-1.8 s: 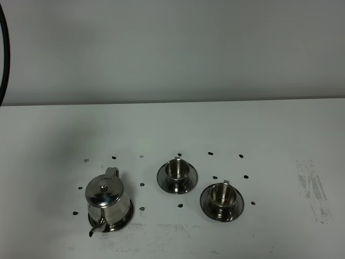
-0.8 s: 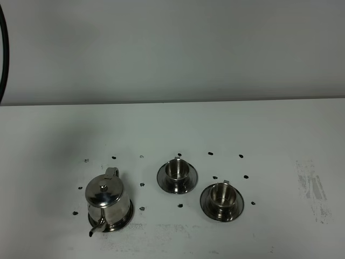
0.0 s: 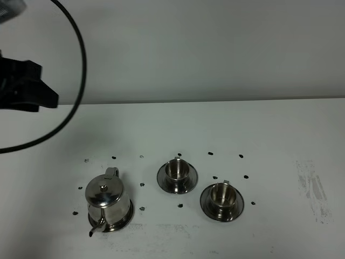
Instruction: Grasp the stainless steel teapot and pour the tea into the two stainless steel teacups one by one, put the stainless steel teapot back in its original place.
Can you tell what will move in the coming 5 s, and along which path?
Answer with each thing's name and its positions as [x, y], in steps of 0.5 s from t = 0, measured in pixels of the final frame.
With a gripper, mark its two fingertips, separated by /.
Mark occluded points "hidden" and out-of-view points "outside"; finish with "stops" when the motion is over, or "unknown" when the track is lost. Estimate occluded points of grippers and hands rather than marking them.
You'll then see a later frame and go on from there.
stainless steel teapot: [107, 202] [107, 202] [107, 202] [107, 202] [107, 202] [106, 203] [102, 204] stops
steel teapot saucer: [111, 213] [111, 213] [111, 213] [111, 213] [111, 213] [109, 214] [106, 215] [103, 216] stops
left gripper: [40, 106]/[37, 111] [105, 130]/[101, 135] [118, 145]/[114, 148] [121, 159]/[117, 161] [117, 166]/[113, 167] [110, 172]/[105, 173] [96, 179]/[92, 180] [85, 177]/[81, 179] [74, 182]/[70, 184] [70, 182]/[66, 184] [73, 173]/[69, 176]

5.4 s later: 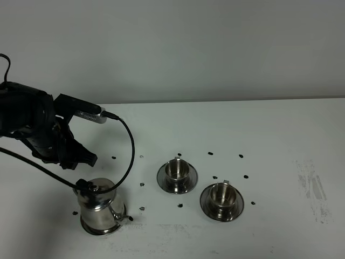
left gripper: [74, 167]/[71, 169] [83, 172]/[79, 174] [84, 172]/[80, 175] [85, 173]/[81, 176] [88, 178]/[84, 181] [84, 185]/[80, 188] [75, 191]/[71, 194] [72, 189]/[68, 192] [73, 187]/[69, 189] stops

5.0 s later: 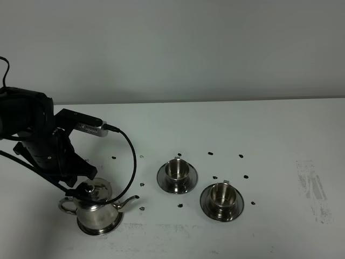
left gripper: [74, 185]/[70, 187] [72, 190]/[69, 192] [71, 194]/[67, 197] [68, 198]/[64, 200] [66, 196]/[62, 198] [67, 189]/[63, 192] [68, 191]/[65, 194] [68, 194]/[64, 196] [65, 198]/[61, 201] [64, 202]/[61, 205] [66, 195]/[62, 198]

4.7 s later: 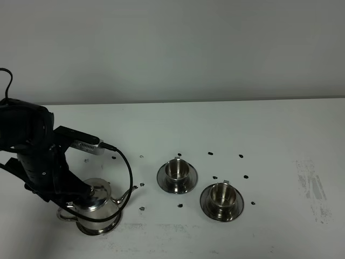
left gripper: [64, 204]/[60, 207] [67, 190]/[63, 193] [70, 193]/[66, 196] [71, 203]/[67, 206] [69, 207]/[66, 209] [64, 211]/[60, 214] [64, 202]/[60, 204] [67, 184]/[63, 187] [73, 196]/[70, 201] [67, 211]/[66, 217] [62, 215]/[65, 220]

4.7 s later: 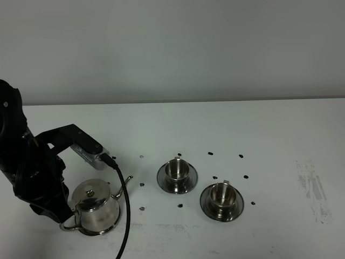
left gripper: [63, 216]/[64, 223] [62, 214]/[66, 219] [61, 213]/[69, 217] [62, 215]/[69, 220] [62, 217]/[69, 222] [62, 219]/[71, 224] [64, 219]/[74, 224] [65, 219]/[76, 223] [67, 219]/[76, 223] [68, 220]/[75, 223] [69, 220]/[74, 223]

